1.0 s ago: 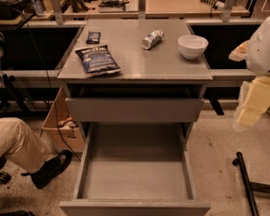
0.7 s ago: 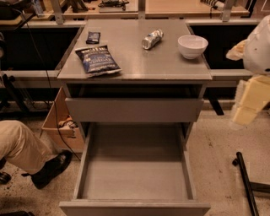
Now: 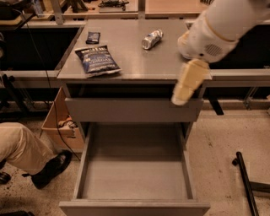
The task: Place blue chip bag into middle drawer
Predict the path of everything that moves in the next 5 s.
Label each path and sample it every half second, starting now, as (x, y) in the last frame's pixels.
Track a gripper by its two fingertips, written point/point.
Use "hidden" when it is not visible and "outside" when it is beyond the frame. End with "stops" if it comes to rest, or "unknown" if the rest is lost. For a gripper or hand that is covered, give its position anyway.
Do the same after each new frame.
blue chip bag: (97, 61) (97, 61) (97, 61) (97, 61) (97, 61) (97, 60) (97, 59) (98, 61) (100, 67) (103, 75) (106, 83)
robot gripper with yellow fingers: (178, 103)/(179, 43) (137, 90)/(145, 39) (117, 84)/(130, 40) (107, 82)/(123, 45) (97, 80)/(116, 49) (96, 75)/(109, 54) (95, 70)/(102, 59) (96, 67)/(98, 63) (98, 68)/(100, 65) (101, 77)/(104, 74) (105, 86)/(107, 82)

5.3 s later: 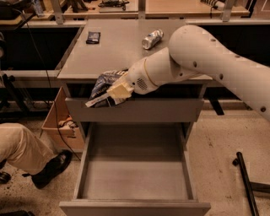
blue chip bag: (108, 89) (114, 123) (119, 146) (122, 160) (121, 163) (123, 167) (124, 168) (124, 167) (123, 168) (123, 171) (122, 171)
robot gripper with yellow fingers: (107, 92)/(110, 88) (114, 120)/(116, 115) (119, 144)/(121, 140) (121, 158)/(123, 154) (120, 162)/(122, 159) (122, 168)/(124, 165) (122, 170)/(124, 167) (123, 171)/(125, 167) (124, 177)/(129, 167) (126, 184)/(132, 167) (132, 188)/(141, 162)

